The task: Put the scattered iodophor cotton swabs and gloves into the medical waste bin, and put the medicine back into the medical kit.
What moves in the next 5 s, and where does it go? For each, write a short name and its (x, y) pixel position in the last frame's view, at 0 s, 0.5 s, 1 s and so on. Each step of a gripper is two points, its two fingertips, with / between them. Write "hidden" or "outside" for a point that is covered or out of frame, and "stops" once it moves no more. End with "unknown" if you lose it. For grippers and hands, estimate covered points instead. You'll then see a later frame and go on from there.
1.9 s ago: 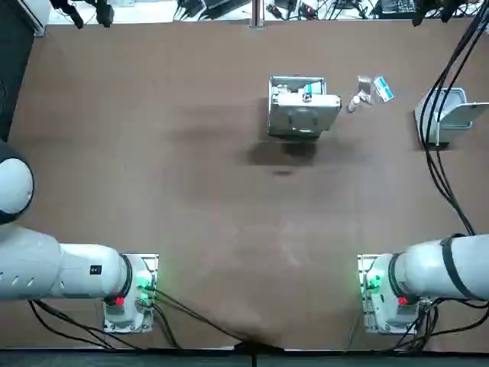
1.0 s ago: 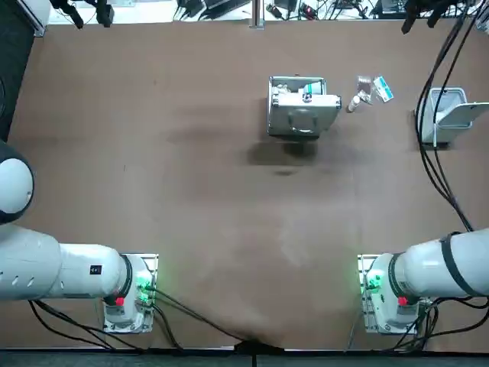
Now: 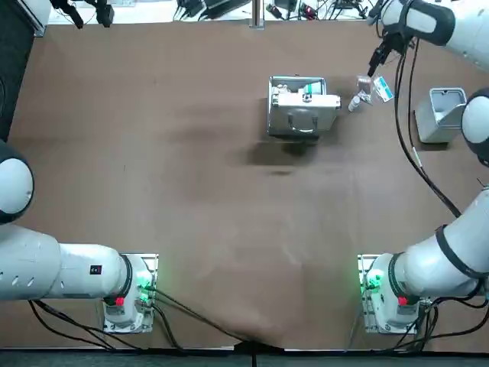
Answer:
clear plastic packet: (364, 89) (364, 89) (364, 89) (364, 89) (365, 89) (371, 85) (377, 80) (405, 82) (434, 83) (446, 95) (443, 105)
right gripper: (370, 76)/(380, 63) (365, 89)/(373, 78) (361, 100)/(367, 89) (363, 102)/(364, 94) (364, 102)/(365, 99) (370, 95)/(372, 93) (377, 89)/(378, 86) (406, 90)/(408, 87) (436, 91)/(437, 88) (451, 100)/(453, 97) (453, 105)/(454, 97)

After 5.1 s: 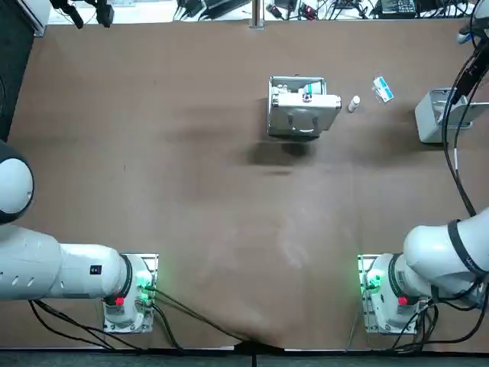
blue and white packet: (383, 89) (383, 89) (383, 89) (383, 89) (383, 89) (383, 89) (382, 90) (387, 79) (411, 73) (443, 83) (453, 103)
right gripper: (452, 105)/(453, 96) (417, 75)/(431, 69) (386, 71)/(401, 71) (373, 76)/(386, 77) (371, 82)/(382, 83) (371, 84)/(378, 84) (373, 82)/(376, 81) (382, 68)/(385, 67) (407, 59)/(411, 59) (440, 69)/(444, 68) (452, 90)/(455, 90)

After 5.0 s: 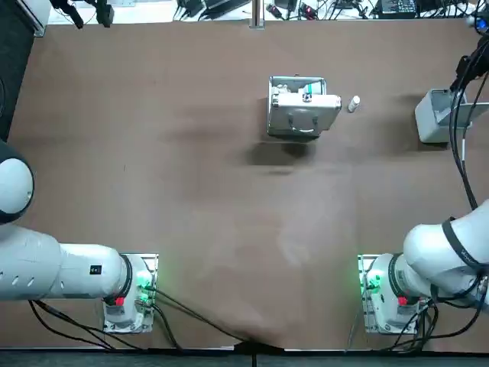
blue and white packet: (453, 103) (445, 116) (443, 118) (442, 118) (442, 118) (442, 118) (442, 118) (442, 118) (442, 118) hidden hidden
small white medicine bottle: (354, 104) (354, 104) (354, 104) (354, 104) (354, 104) (354, 104) (353, 103) (358, 82) (337, 66) (309, 78) (295, 86)
right gripper: (452, 90)/(455, 90) (445, 92)/(461, 92) (415, 73)/(431, 69) (373, 75)/(388, 70) (358, 87)/(373, 83) (350, 101)/(364, 98) (349, 104)/(360, 101) (354, 82)/(364, 80) (332, 64)/(344, 65) (305, 75)/(316, 77) (291, 82)/(302, 85)

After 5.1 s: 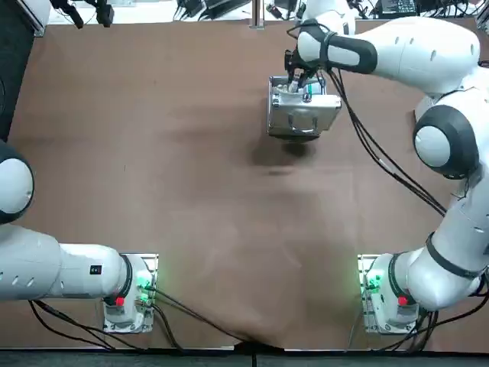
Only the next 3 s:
right gripper: (289, 83)/(300, 86) (288, 87)/(300, 88) (287, 84)/(303, 87) (299, 67)/(318, 71) (328, 44)/(351, 44) (369, 25)/(394, 22) (389, 18)/(416, 15)

